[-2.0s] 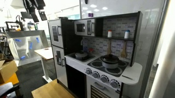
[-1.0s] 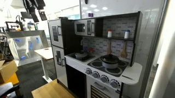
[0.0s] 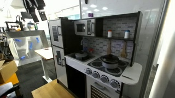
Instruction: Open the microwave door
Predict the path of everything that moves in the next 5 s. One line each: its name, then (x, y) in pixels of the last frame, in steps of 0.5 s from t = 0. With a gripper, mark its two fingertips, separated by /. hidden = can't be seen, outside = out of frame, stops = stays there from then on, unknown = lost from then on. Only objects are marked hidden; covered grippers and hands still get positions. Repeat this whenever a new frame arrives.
gripper: (45, 21)/(37, 23) (45, 21)/(37, 23) (45, 21)/(37, 23) (45, 21)/(37, 23) (45, 21)/(37, 23) (45, 21)/(37, 23) (43, 23)/(36, 25) (41, 30)/(34, 30) (44, 33)/(38, 34) (45, 36)/(41, 36) (46, 36)/(41, 36)

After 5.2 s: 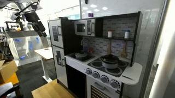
gripper: (46, 36)/(41, 36) (46, 36)/(41, 36) (46, 36)/(41, 36) (46, 36)/(41, 36) (46, 36)/(41, 36) (53, 34)/(48, 34) (58, 34)/(53, 34) (65, 28)/(59, 29) (72, 26)/(66, 28) (78, 27)/(71, 28) (81, 27)/(74, 28)

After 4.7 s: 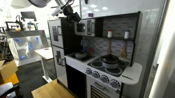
gripper: (80, 27)/(74, 28) (81, 27)/(74, 29) (82, 27)/(75, 29) (85, 29)/(79, 30) (92, 27)/(85, 28) (94, 26)/(86, 27) (94, 27)/(87, 28) (93, 27)/(86, 28) (92, 28)/(88, 29) stops

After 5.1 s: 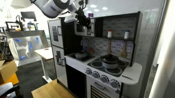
gripper: (90, 29)/(89, 29) (83, 28)/(82, 28) (76, 24)/(75, 24) (76, 23)/(72, 23) (76, 15)/(69, 18) (80, 5)/(75, 8) (91, 8)/(86, 12) (90, 7)/(86, 10) (90, 9)/(85, 13) (91, 12)/(87, 16) (89, 15)/(85, 19)

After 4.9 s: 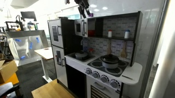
gray microwave door: (81, 27) (80, 28) (78, 28) (75, 28) (76, 28) (76, 28) (76, 28) (75, 28) (72, 28) (69, 28) (67, 28)
gripper: (90, 15)/(86, 19) (88, 15)/(84, 19) (82, 15)/(78, 19) (80, 15)/(76, 18) (83, 11)/(80, 14) (86, 22)/(83, 24) (85, 22)/(81, 24) (82, 18)/(78, 20) (78, 20)/(74, 23) (73, 20)/(70, 22) (70, 20)/(67, 22)

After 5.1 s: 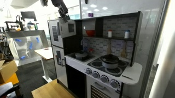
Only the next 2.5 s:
gripper: (69, 20)/(67, 22) (68, 21)/(65, 23) (79, 16)/(75, 19) (83, 16)/(76, 18) (82, 15)/(75, 18) (82, 15)/(75, 18)

